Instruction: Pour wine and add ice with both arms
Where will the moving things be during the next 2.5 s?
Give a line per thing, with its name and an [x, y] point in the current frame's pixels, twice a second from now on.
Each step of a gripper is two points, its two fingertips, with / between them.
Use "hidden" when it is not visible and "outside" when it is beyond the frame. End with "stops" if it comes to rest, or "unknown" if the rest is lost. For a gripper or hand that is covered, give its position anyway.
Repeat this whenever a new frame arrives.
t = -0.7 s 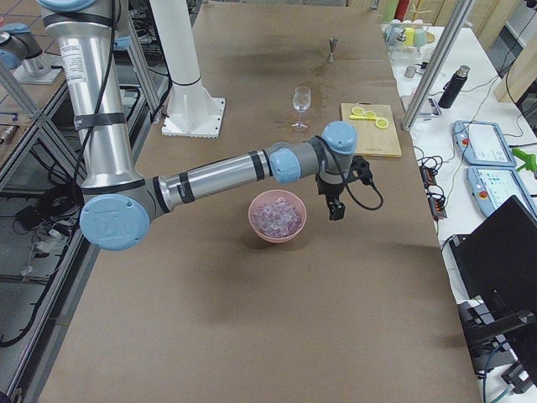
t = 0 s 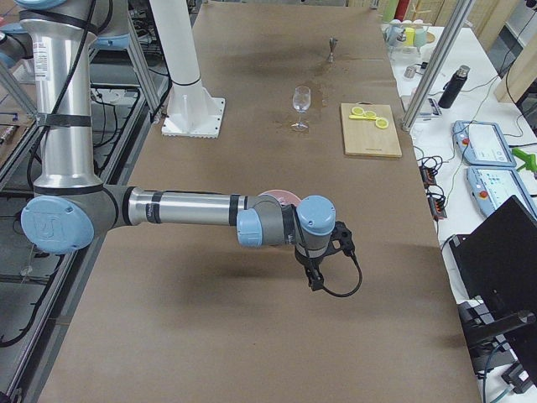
robot's right gripper: [303, 256]/[313, 284] [298, 264]/[309, 292] [294, 266]/[304, 295] [287, 262]/[297, 291] [288, 263]/[297, 291] [293, 254]/[303, 281]

